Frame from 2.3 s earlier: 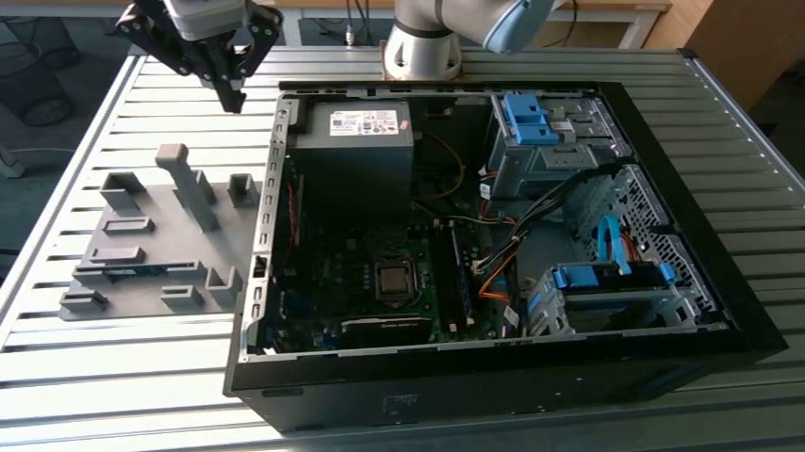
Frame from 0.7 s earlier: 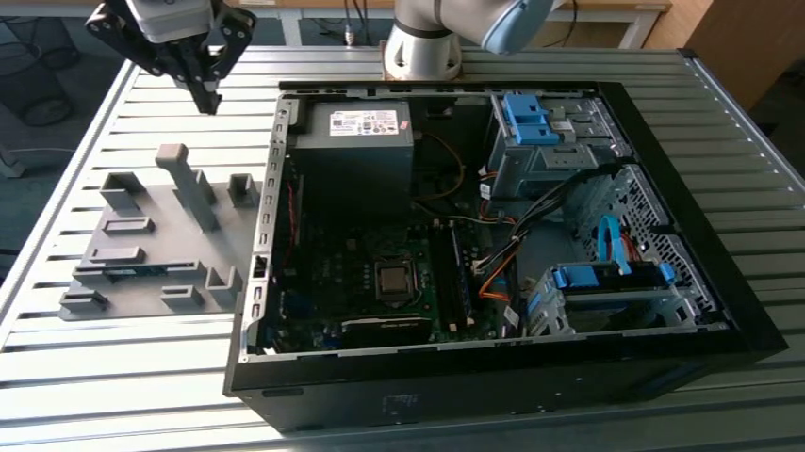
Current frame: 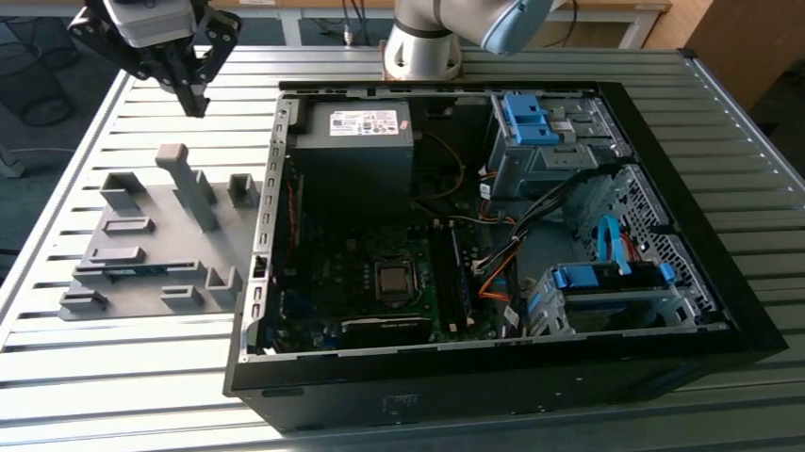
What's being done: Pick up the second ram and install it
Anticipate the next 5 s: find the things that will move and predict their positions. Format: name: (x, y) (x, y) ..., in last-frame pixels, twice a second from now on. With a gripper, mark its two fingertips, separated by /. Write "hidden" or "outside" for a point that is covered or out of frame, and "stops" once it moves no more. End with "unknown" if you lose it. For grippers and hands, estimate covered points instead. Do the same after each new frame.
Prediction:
gripper: (207, 130)/(207, 130) (203, 131)/(202, 131) (197, 131)/(197, 131) (192, 132)/(191, 132) (187, 132)/(186, 132) (180, 133)/(180, 133) (173, 137)/(172, 137) (165, 141)/(164, 141) (154, 144)/(153, 144) (145, 145)/(144, 145) (137, 146)/(136, 146)

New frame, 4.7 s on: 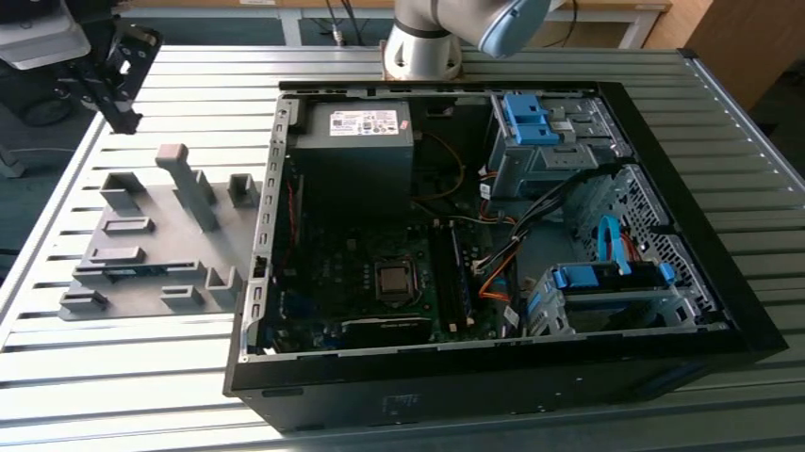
gripper: (142, 146)/(141, 146) (133, 146)/(133, 146) (124, 147)/(124, 147) (116, 147)/(115, 147) (108, 147)/(107, 147) (104, 147)/(104, 147) (102, 147)/(102, 147) (93, 148)/(92, 148) (85, 152)/(85, 152) stops

